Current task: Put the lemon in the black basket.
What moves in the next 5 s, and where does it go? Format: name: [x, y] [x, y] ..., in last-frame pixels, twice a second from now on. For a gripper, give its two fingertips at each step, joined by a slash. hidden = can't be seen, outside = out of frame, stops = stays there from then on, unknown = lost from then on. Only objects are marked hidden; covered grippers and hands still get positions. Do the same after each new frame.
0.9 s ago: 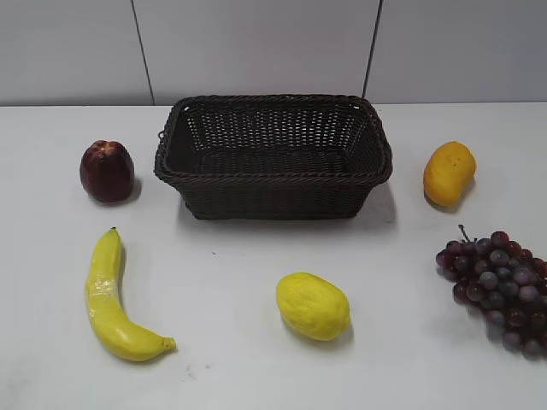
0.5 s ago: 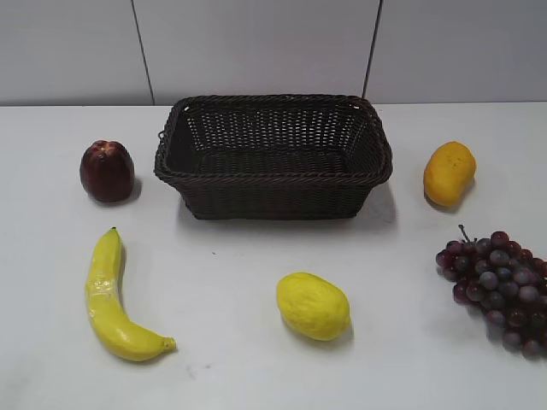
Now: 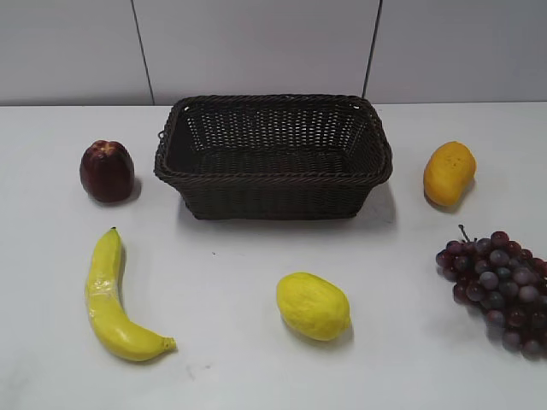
yellow lemon: [313, 306] [313, 306] [313, 306] [313, 306] [313, 306] [313, 306] [311, 304] [302, 286] [285, 136] [271, 98] [267, 137]
robot's right gripper: outside outside outside [462, 238]/[511, 223] [336, 271]/[370, 235] [301, 308]/[322, 262] [308, 329]/[326, 284] [294, 308]/[315, 266] [242, 108]/[280, 79] [259, 92]/[296, 79] [255, 140]/[288, 129]

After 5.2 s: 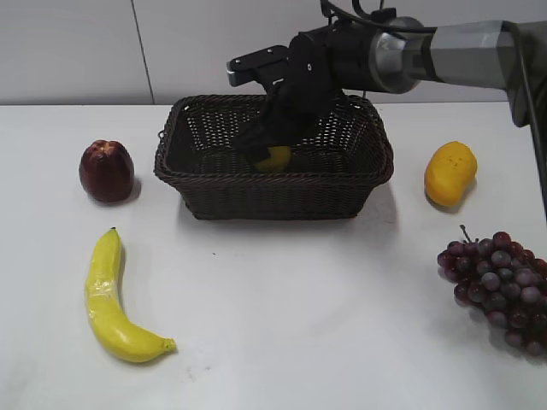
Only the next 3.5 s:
robot's right gripper: [260, 150]/[292, 138] [263, 160]/[302, 148] [259, 89]/[303, 77] [349, 60]/[392, 53] [472, 85]/[519, 81] outside outside outside

